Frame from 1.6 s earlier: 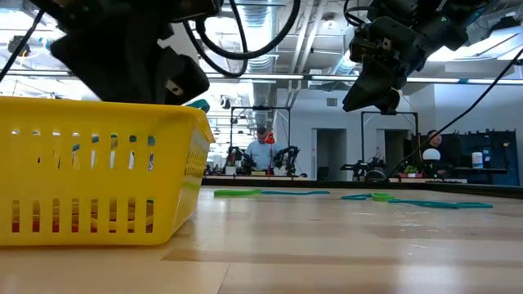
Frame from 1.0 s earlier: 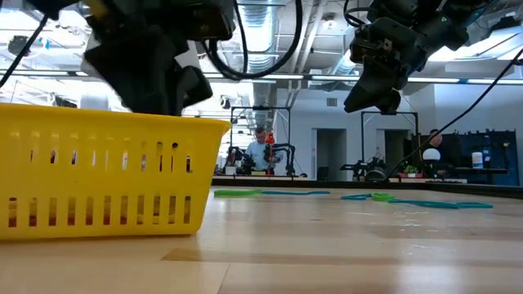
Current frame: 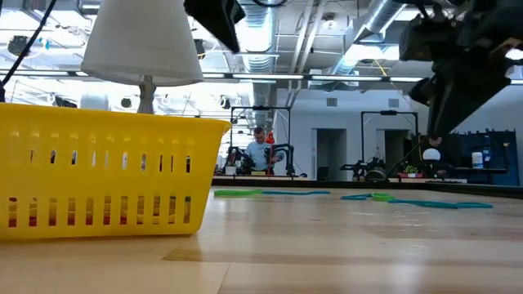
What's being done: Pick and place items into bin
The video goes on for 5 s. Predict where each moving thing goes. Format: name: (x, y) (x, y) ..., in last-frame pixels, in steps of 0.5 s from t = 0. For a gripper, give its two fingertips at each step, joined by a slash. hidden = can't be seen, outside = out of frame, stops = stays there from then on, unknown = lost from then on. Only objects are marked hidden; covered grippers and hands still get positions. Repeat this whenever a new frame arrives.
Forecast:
yellow plastic basket: (103, 171) (103, 171) (103, 171) (103, 171) (103, 171) (103, 171) (103, 171) (103, 171) (106, 171) (110, 171) (114, 171)
teal pipe cleaner: (440, 204) (437, 203) (435, 202) (411, 194) (299, 158) (188, 123) (184, 149) (170, 164) (170, 171) (174, 176) (178, 181)
robot's left gripper: (235, 53)/(233, 52) (249, 81)/(248, 80) (250, 81)/(249, 80) (257, 76)/(256, 75) (266, 69)/(265, 68) (257, 77)/(256, 76) (257, 77)/(256, 76) (256, 77)/(255, 77) (255, 78)/(254, 78) (252, 82)/(252, 82) (259, 97)/(259, 96)
robot's right gripper: (438, 134)/(432, 136) (451, 198)/(446, 197) (447, 213)/(443, 211) (391, 172)/(391, 173) (240, 29)/(240, 29) (161, 90)/(161, 91) (146, 55)/(147, 69) (259, 125)/(257, 131) (209, 125)/(210, 126) (278, 74)/(278, 75) (377, 8)/(377, 8)

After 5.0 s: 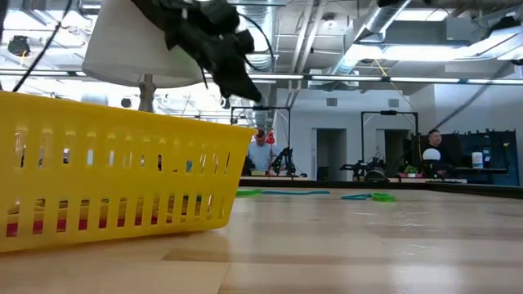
teal pipe cleaner: (294, 193) (294, 193) (294, 193) (294, 192) (293, 192) (253, 150) (187, 79) (147, 95) (141, 154) (93, 196) (86, 201)
robot's left gripper: (259, 97)/(259, 96) (291, 150)/(292, 149) (302, 179)/(308, 181) (296, 193)/(303, 195) (289, 204)/(292, 204) (285, 154)/(285, 154) (203, 17)/(203, 17) (151, 78)/(151, 78) (139, 131)/(135, 128) (181, 133)/(167, 124) (192, 135)/(178, 129)
robot's right gripper: (377, 8)/(377, 8) (394, 75)/(394, 75) (382, 79)/(382, 79) (380, 91)/(380, 91) (379, 91)/(379, 92) (379, 91)/(379, 92) (379, 91)/(379, 91) (377, 89)/(378, 90) (380, 97)/(380, 98) (375, 151)/(375, 151) (385, 187)/(384, 186)

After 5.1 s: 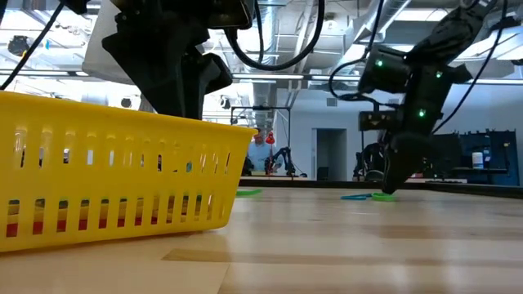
blue-teal pipe cleaner: (357, 197) (356, 197) (355, 197) (352, 183) (332, 112) (319, 26) (183, 33) (179, 148) (186, 176) stops
robot's left gripper: (192, 136)/(178, 129) (192, 135)/(178, 129) (192, 135)/(178, 129) (192, 135)/(178, 129) (192, 135)/(178, 129) (205, 93)/(198, 91) (218, 36)/(215, 31) (217, 42)/(213, 38) (220, 48)/(217, 45) (214, 60)/(210, 56) (250, 116)/(251, 113)
robot's right gripper: (387, 194)/(386, 192) (380, 197)/(378, 195) (376, 197)/(374, 196) (375, 205)/(375, 204) (335, 118)/(335, 118) outside outside (190, 51)/(189, 55) (282, 82)/(277, 90) (372, 72)/(370, 73) (393, 111)/(390, 115)

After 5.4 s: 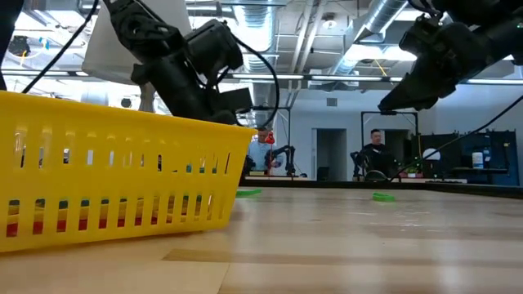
long green pipe cleaner loop: (238, 193) (235, 190) (237, 192) (170, 146) (104, 99) (47, 80) (34, 152) hidden hidden hidden hidden
coiled green pipe cleaner: (383, 197) (383, 197) (383, 197) (383, 197) (383, 197) (383, 197) (383, 197) (383, 197) (375, 186) (337, 135) (294, 17)
robot's left gripper: (241, 180)/(243, 181) (233, 194)/(237, 195) (237, 197)/(238, 197) (237, 107)/(237, 107) (102, 22)/(102, 22) (50, 42)/(50, 42) (14, 66)/outside (41, 80)/(13, 58) (42, 80)/(14, 59) (52, 80)/(25, 59) (150, 53)/(145, 48)
robot's right gripper: (382, 104)/(379, 108) (380, 117)/(377, 120) (375, 129)/(373, 131) (372, 134)/(371, 136) (372, 132)/(370, 135) (370, 130)/(369, 133) (376, 142)/(374, 144) (380, 189)/(382, 189) (377, 201)/(379, 199) (335, 129)/(335, 129) (278, 20)/(278, 20)

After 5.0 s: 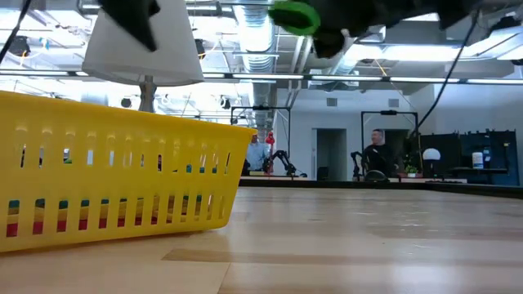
coiled green pipe cleaner: (294, 17) (129, 11) (41, 99) (52, 160) stops
robot's left gripper: (150, 53)/(145, 48) (185, 42)/(188, 40) (186, 42)/(188, 41) (158, 21)/(160, 19) (108, 29)/(107, 25) (128, 8)/(123, 1) (129, 47)/(127, 42) (134, 66)/(131, 61) (131, 85)/(129, 82) stops
robot's right gripper: (278, 20)/(278, 20) outside (3, 44)/(16, 62) outside/(215, 9) outside (441, 37)/(431, 44) (460, 37)/(447, 44) (443, 69)/(434, 72) stops

